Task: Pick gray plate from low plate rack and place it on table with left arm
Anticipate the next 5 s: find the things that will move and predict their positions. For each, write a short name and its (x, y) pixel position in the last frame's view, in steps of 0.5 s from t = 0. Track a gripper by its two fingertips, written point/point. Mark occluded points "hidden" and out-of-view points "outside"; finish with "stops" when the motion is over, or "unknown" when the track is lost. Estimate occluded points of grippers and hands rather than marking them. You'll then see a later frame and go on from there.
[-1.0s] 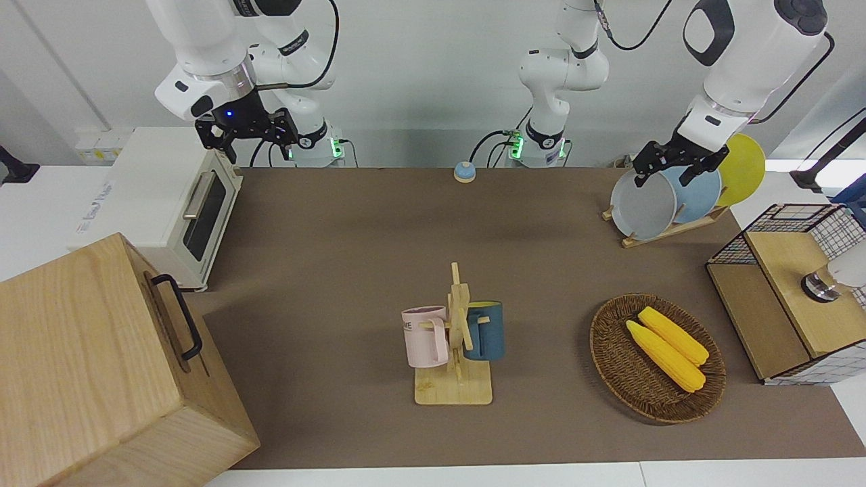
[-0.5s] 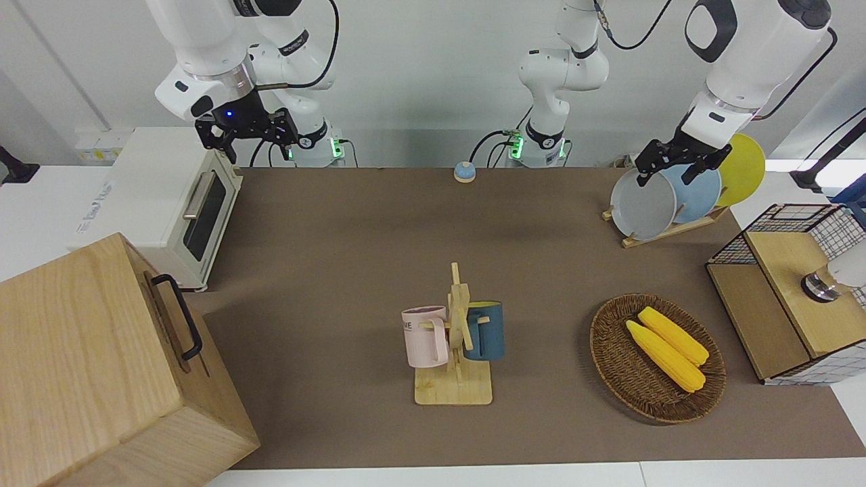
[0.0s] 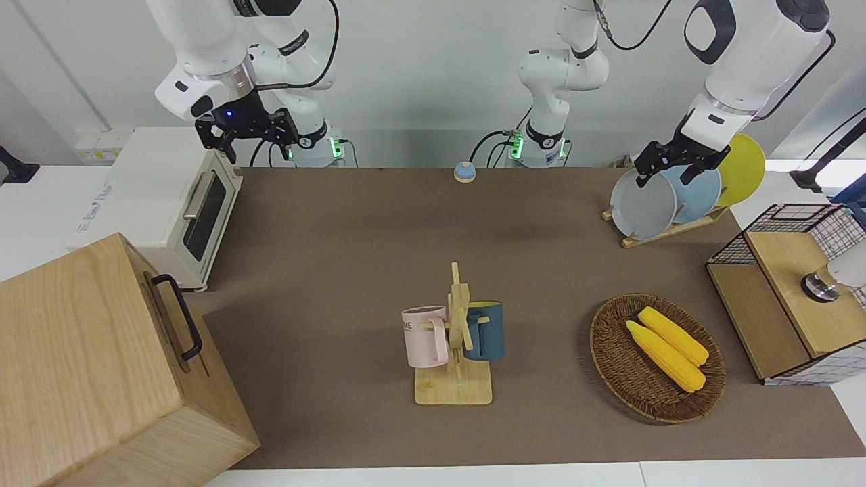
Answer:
gray plate: (644, 204) (644, 204) (644, 204) (644, 204) (645, 203) (648, 200) (645, 198) (613, 198) (582, 215) (566, 224) (555, 228)
robot's left gripper: (641, 184)/(682, 181) (651, 184)/(692, 177) (643, 187)/(681, 177) (643, 190)/(678, 181) (656, 188)/(665, 186) (659, 187)/(664, 186) (668, 178)/(673, 176) (636, 179)/(641, 178) (605, 198)/(610, 197) (568, 204)/(572, 203) (564, 206)/(577, 203)

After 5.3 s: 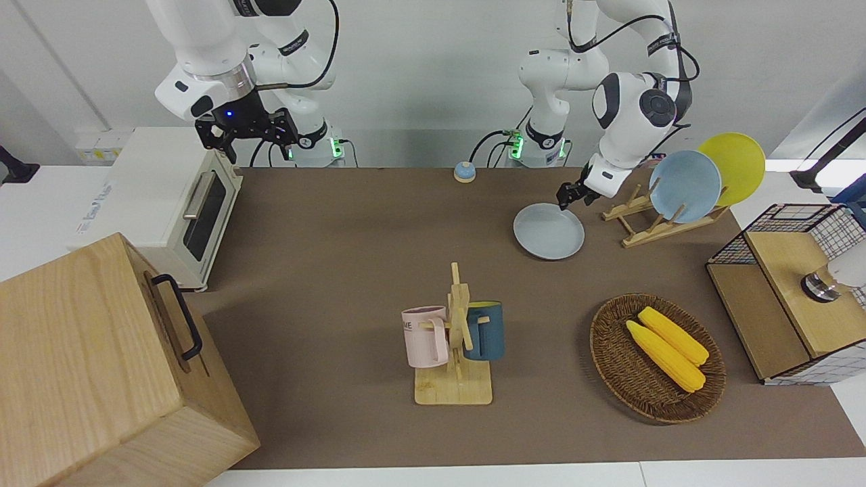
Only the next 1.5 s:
robot's left gripper: (563, 207)/(586, 202) (572, 208)/(604, 201) (604, 189)/(639, 181) (616, 172)/(653, 164)

